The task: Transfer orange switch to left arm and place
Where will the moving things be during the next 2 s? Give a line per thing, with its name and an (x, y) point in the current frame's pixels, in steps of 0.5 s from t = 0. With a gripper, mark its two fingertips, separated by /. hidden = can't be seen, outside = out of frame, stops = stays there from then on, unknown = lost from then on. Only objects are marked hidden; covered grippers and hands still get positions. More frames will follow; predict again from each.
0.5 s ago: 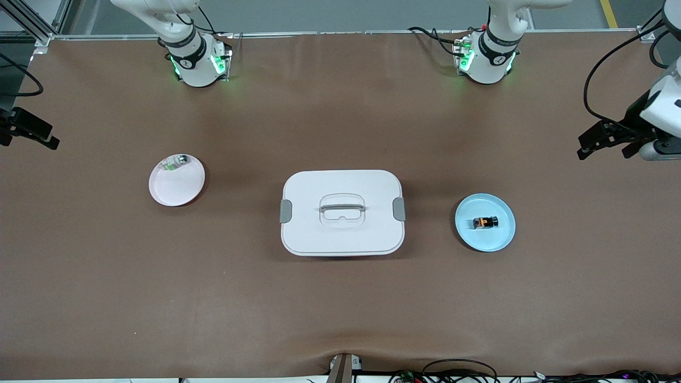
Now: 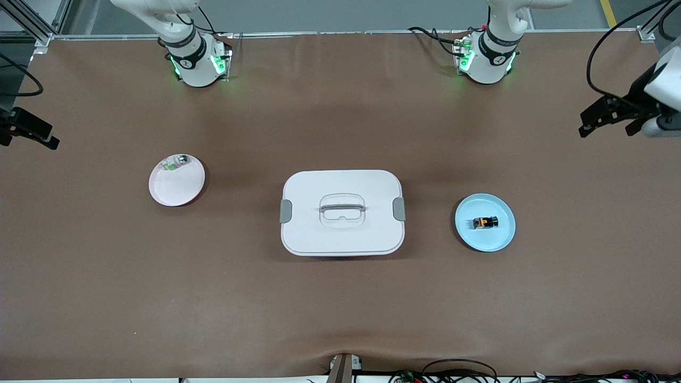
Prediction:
robot's left gripper: (583, 133)/(626, 132) (589, 100)/(634, 101) (590, 116)/(636, 115) (588, 120)/(633, 119) (586, 113)/(630, 110)

